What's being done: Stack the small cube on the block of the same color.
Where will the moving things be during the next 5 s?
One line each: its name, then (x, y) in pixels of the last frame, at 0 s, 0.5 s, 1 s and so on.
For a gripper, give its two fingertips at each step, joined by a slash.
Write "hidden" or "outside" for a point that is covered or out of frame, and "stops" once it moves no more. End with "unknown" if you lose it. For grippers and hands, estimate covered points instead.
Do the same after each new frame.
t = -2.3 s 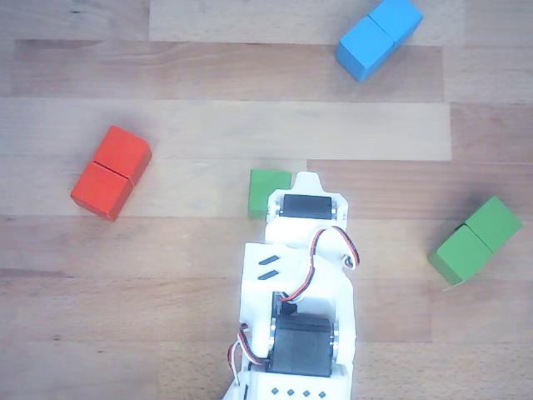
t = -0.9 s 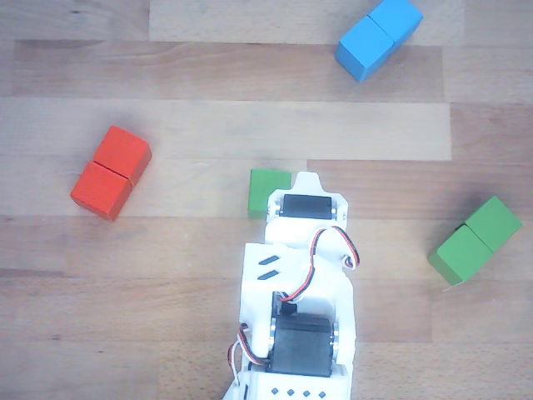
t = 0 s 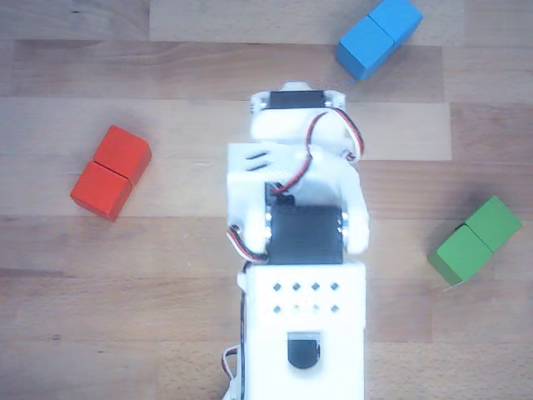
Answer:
white robot gripper: (296, 82)/(296, 96) (277, 162)/(278, 177) (274, 157)/(276, 193) (271, 160)/(276, 213) (270, 162)/(275, 220) (269, 162)/(274, 218) (268, 163)/(273, 217) (269, 172)/(273, 216) (270, 177)/(273, 216) (316, 166)/(314, 204) (394, 148)/(382, 185)

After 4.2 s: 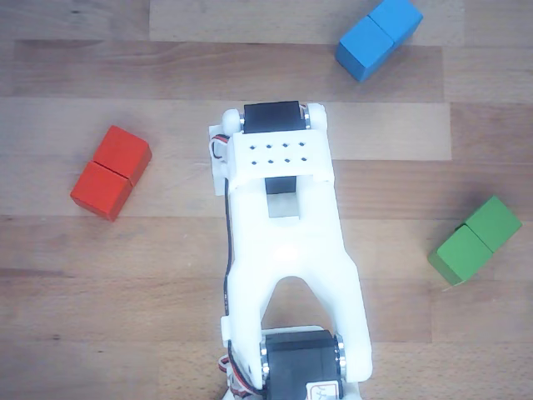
white robot gripper: (270, 177)/(273, 216) (348, 159)/(341, 197) (425, 141)/(409, 178) (513, 198)/(482, 225) (517, 207)/(486, 233) (497, 216)/(466, 243) (495, 217)/(465, 243) (497, 215)/(466, 240) (497, 212)/(467, 238) (504, 204)/(469, 235) (515, 193)/(471, 232)

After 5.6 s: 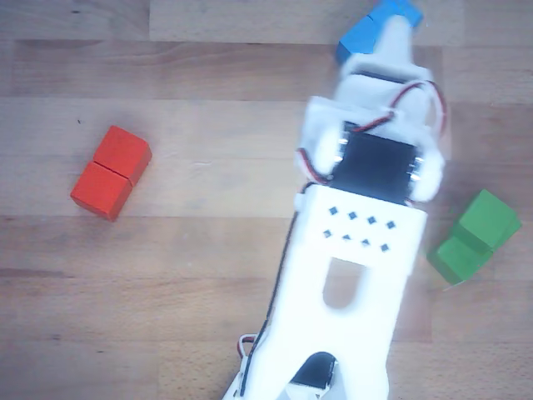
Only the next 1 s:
white robot gripper: (400, 17)/(391, 55) (356, 95)/(351, 120) (313, 173)/(312, 185)

